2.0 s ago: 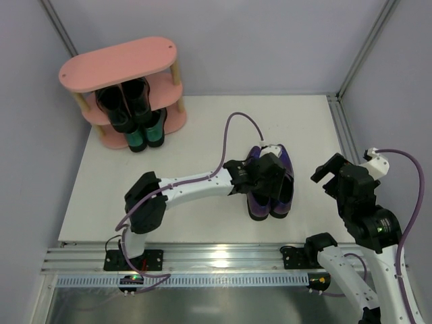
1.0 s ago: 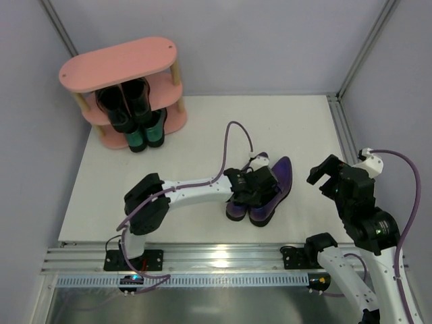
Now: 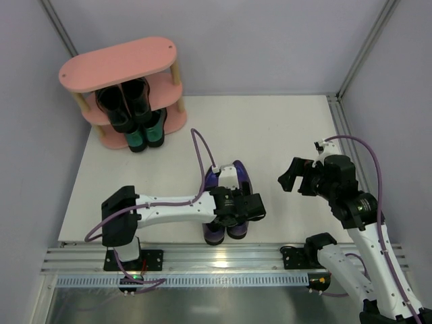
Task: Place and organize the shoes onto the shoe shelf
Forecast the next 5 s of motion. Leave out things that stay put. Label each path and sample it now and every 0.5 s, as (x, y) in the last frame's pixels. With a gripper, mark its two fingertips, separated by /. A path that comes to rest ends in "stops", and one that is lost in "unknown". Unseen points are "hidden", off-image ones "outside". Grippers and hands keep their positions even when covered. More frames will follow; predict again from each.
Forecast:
robot's left gripper: (219, 205)/(242, 202) (213, 194)/(231, 191) (224, 198)/(227, 198) (210, 196)/(222, 195) (204, 197)/(216, 196) (207, 197)/(219, 197) (215, 198)/(215, 198) (214, 195)/(214, 195) (213, 189)/(213, 189) (200, 181)/(221, 181) (182, 198)/(182, 198)

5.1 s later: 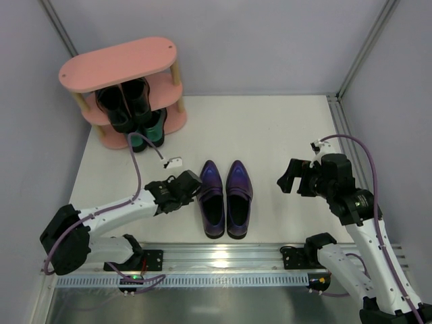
robot's left gripper: (185, 196)/(185, 196) (201, 201)/(201, 201) (185, 174)/(204, 170) (133, 128)/(147, 111) (82, 112)/(78, 89) (84, 104)/(76, 84) (86, 94)/(82, 85) (84, 87)/(83, 85) (91, 96)/(90, 93) (98, 103)/(97, 99) (105, 104)/(104, 85)
robot's right gripper: (279, 181)/(302, 183) (279, 181)/(302, 182) (277, 180)/(300, 181) (276, 178)/(298, 179) (274, 179)/(296, 179) stops

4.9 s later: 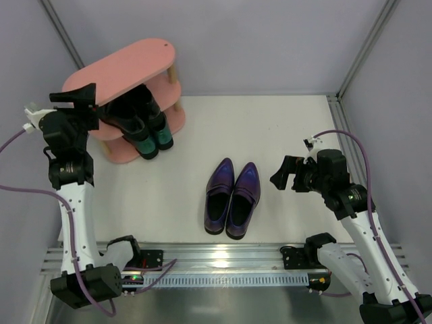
purple loafer (left foot): (219, 196) (219, 196) (219, 196) (221, 186) (197, 106) (97, 39) (87, 49) (84, 54) (100, 72) stops
purple loafer (right foot): (244, 200) (244, 200) (244, 201) (245, 196) (227, 108) (141, 34) (129, 39) (123, 43) (129, 58) stops
robot's left gripper: (97, 104)/(94, 85) (211, 169)/(226, 169) (221, 205)/(237, 212) (227, 212)/(227, 212) (212, 127)/(212, 127) (132, 57)/(132, 57) (120, 63)/(120, 63) (117, 63)/(117, 63) (101, 52)/(106, 46) (79, 39)/(88, 28) (62, 72)/(62, 72)
robot's right gripper: (272, 178)/(294, 179) (279, 175)/(301, 178) (288, 174)/(311, 179) (288, 175)/(311, 180) (290, 175)/(313, 179) (287, 176)/(311, 179) (284, 176)/(307, 178) (282, 176)/(305, 178) stops

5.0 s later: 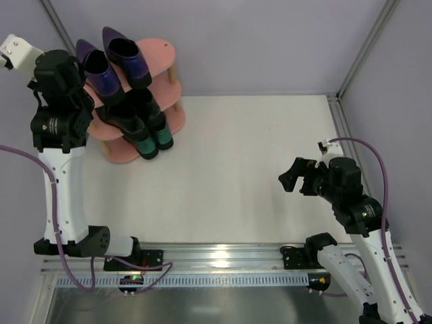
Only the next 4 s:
robot's left gripper: (62, 72)/(62, 72) (84, 92)/(84, 92) (101, 91)/(101, 91) (100, 92)/(106, 84) (109, 120)/(128, 106) (123, 169)/(143, 159) (142, 167)/(155, 159) (160, 199)/(172, 190) (156, 202)/(168, 190)
robot's right gripper: (281, 177)/(303, 178) (281, 177)/(303, 178) (281, 178)/(303, 179) (281, 178)/(303, 179) (278, 178)/(299, 179) (273, 183)/(290, 183) (268, 177)/(284, 176) (263, 169)/(276, 160) (257, 173)/(268, 161)

